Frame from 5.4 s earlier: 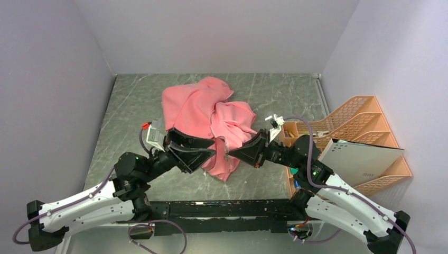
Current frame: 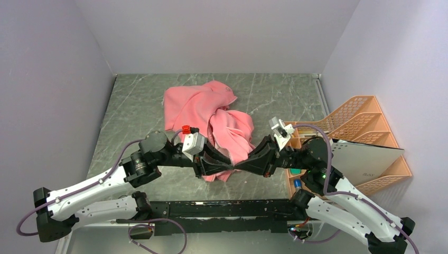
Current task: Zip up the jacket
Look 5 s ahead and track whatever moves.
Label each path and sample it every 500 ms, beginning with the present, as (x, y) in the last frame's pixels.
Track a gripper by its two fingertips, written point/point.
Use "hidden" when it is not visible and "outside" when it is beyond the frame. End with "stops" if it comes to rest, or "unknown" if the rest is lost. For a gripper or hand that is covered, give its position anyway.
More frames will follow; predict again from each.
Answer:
robot's left gripper: (235, 165)/(235, 168) (237, 167)/(237, 170) (234, 171)/(233, 183) (228, 162)/(229, 175) (225, 154)/(228, 168) (231, 156)/(232, 165) (232, 162)/(232, 163) stops
robot's right gripper: (234, 163)/(234, 163) (233, 162)/(233, 162) (234, 153)/(234, 153) stops

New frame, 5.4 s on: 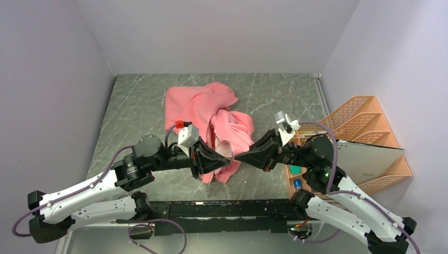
robot's left gripper: (230, 161)/(230, 161) (231, 163)/(231, 164) (233, 167)/(233, 167) (228, 160)/(230, 171) (216, 147)/(221, 163) (224, 155)/(224, 169) (228, 159)/(228, 171) (230, 157)/(230, 171) (228, 156)/(228, 168) (230, 158)/(230, 167) (232, 162)/(232, 163)

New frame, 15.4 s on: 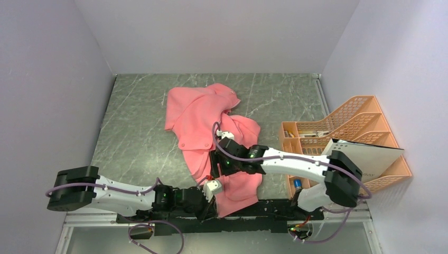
robot's left gripper: (217, 214)/(217, 214) (218, 213)/(218, 214) (220, 202)/(221, 203) (221, 195)/(222, 195) (216, 193)/(221, 197) (199, 189)/(208, 196) (208, 187)/(216, 197) (208, 188)/(216, 198) (212, 187)/(216, 192) (213, 192)/(214, 192) (211, 192)/(211, 192)
robot's right gripper: (211, 173)/(225, 169) (216, 169)/(219, 169) (227, 154)/(227, 154) (232, 150)/(233, 150) (233, 147)/(233, 147) stops

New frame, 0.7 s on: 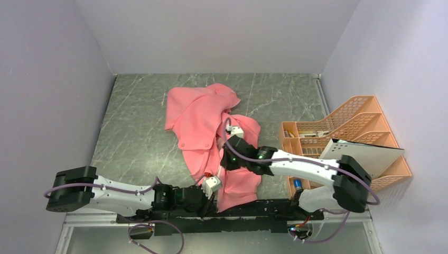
robot's left gripper: (217, 209)/(217, 210) (220, 198)/(221, 199) (218, 195)/(221, 198) (207, 190)/(213, 195) (201, 188)/(211, 196) (208, 190)/(216, 200) (208, 186)/(215, 196) (213, 190)/(215, 192) (212, 192)/(212, 192) (211, 190)/(211, 191) (210, 183)/(210, 183)
robot's right gripper: (222, 162)/(222, 162) (229, 151)/(229, 151) (233, 147)/(233, 147) (233, 147)/(233, 147) (233, 147)/(233, 147) (233, 147)/(233, 147) (232, 147)/(233, 147) (232, 147)/(232, 147) (232, 147)/(233, 147) (235, 145)/(235, 145) (238, 139)/(239, 139)

